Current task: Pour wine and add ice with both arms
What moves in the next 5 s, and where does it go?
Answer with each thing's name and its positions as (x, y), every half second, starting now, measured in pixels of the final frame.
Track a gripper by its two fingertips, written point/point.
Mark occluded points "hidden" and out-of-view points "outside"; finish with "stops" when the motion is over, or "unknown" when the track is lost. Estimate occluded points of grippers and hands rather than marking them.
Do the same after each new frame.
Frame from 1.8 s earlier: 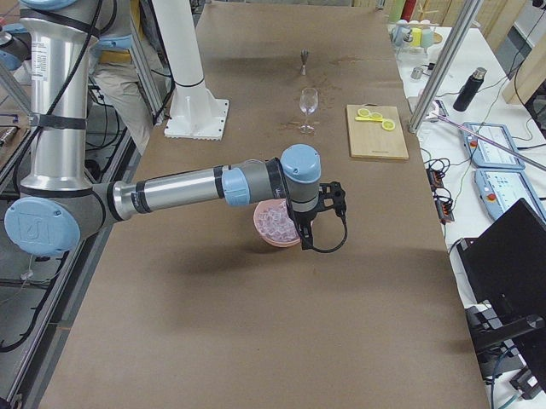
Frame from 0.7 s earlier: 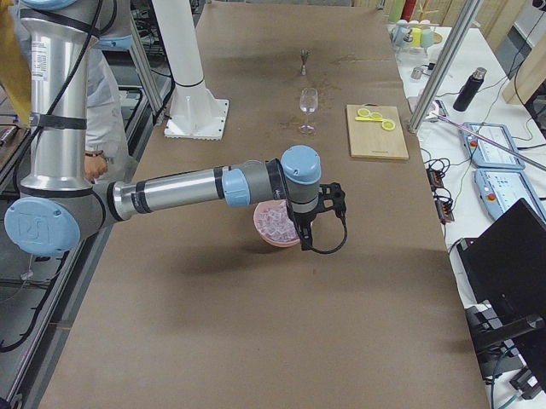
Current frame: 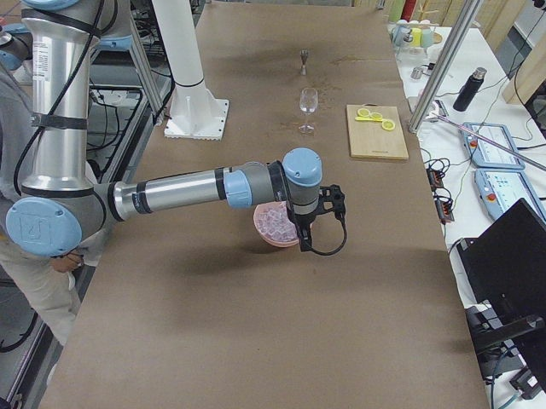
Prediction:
robot's left gripper: outside/(293, 3) (305, 3)/(299, 5) (315, 18)/(305, 22) (312, 28)/(300, 32) (304, 45)/(292, 48) (304, 54)/(291, 58) (305, 61)/(294, 66) (311, 62)/(300, 68) (311, 63)/(300, 69) (307, 67)/(302, 70) (307, 68)/(304, 69)

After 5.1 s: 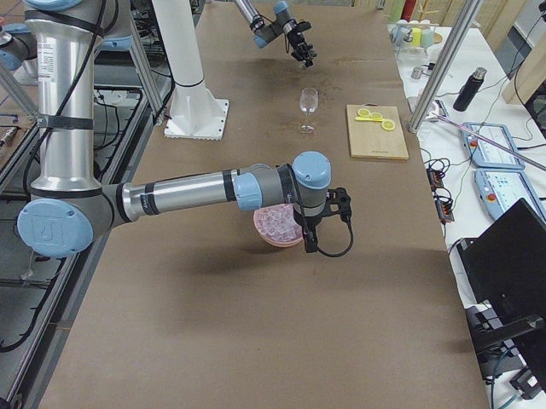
steel jigger: (306, 58) (312, 58) (318, 60) (319, 64) (316, 70) (314, 73) stops
robot's left gripper: (308, 68)/(305, 69) (313, 67)/(310, 68) (320, 69)/(317, 71) (324, 72)/(321, 74) (321, 77)/(318, 79) (317, 84)/(314, 87) (320, 83)/(316, 87) (323, 81)/(320, 85) stops
robot's right gripper: (304, 222)/(309, 249) (304, 222)/(309, 249) (303, 224)/(308, 251) (303, 224)/(306, 251) (303, 224)/(305, 252) (304, 229)/(305, 257) (305, 231)/(306, 259) (307, 233)/(308, 261) stops

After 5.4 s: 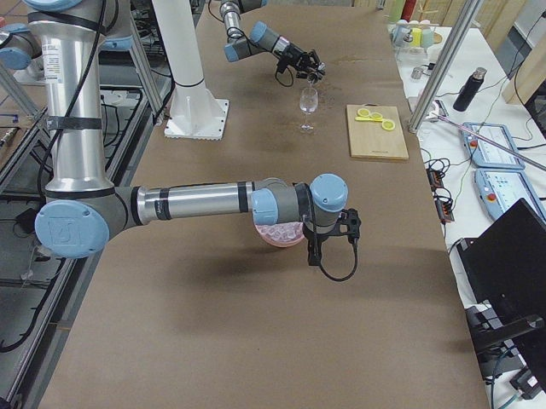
steel jigger: (317, 75) (317, 75) (322, 65) (327, 53) (330, 51) (333, 49) (333, 49) (332, 49) stops
robot's left gripper: (322, 76)/(320, 79) (322, 76)/(320, 80) (323, 73)/(321, 76) (335, 55)/(333, 60) (340, 48)/(338, 52) (338, 50)/(338, 53) (333, 55)/(333, 56) (332, 54)/(332, 56) (331, 54)/(331, 56) (331, 53)/(331, 57) (327, 49)/(327, 57)
robot's right gripper: (311, 232)/(312, 260) (311, 232)/(312, 260) (312, 231)/(313, 259) (317, 230)/(319, 258) (321, 229)/(323, 257) (324, 230)/(328, 257) stops

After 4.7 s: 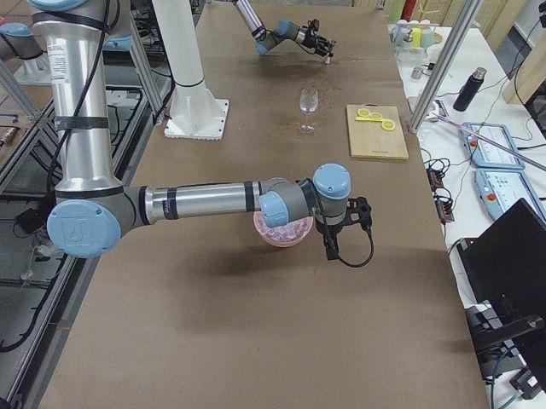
robot's left gripper: (329, 51)/(329, 58) (325, 47)/(325, 55) (320, 46)/(317, 53) (313, 39)/(310, 44) (309, 27)/(306, 32) (311, 20)/(309, 24) stops
robot's right gripper: (325, 229)/(330, 256) (326, 229)/(330, 255) (326, 227)/(331, 254) (326, 226)/(331, 252) (327, 220)/(333, 246) (322, 189)/(328, 211) (290, 192)/(293, 214) (277, 202)/(279, 222) (279, 206)/(281, 222) (278, 212)/(279, 222) (278, 203)/(279, 209)

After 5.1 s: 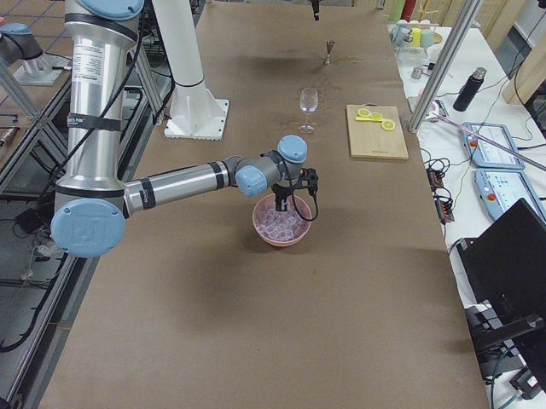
clear ice cube: (281, 210) (305, 136) (308, 103) (307, 82) (309, 84) hidden hidden hidden (309, 109) stops
robot's left gripper: (311, 21)/(312, 24) (310, 21)/(312, 24) (310, 21)/(311, 24) (309, 21)/(311, 24) (310, 21)/(311, 24) (310, 21)/(312, 24) (311, 20)/(313, 24) (314, 14)/(314, 20) outside/(306, 5) outside/(300, 1) outside/(298, 1)
robot's right gripper: (281, 193)/(282, 199) (307, 131)/(306, 137) (310, 87)/(309, 93) (312, 79)/(311, 84) (314, 81)/(312, 87) (317, 77)/(313, 91) (335, 115)/(334, 136) (353, 193)/(360, 218) (350, 254)/(362, 282) (339, 273)/(351, 301) (337, 275)/(349, 303)

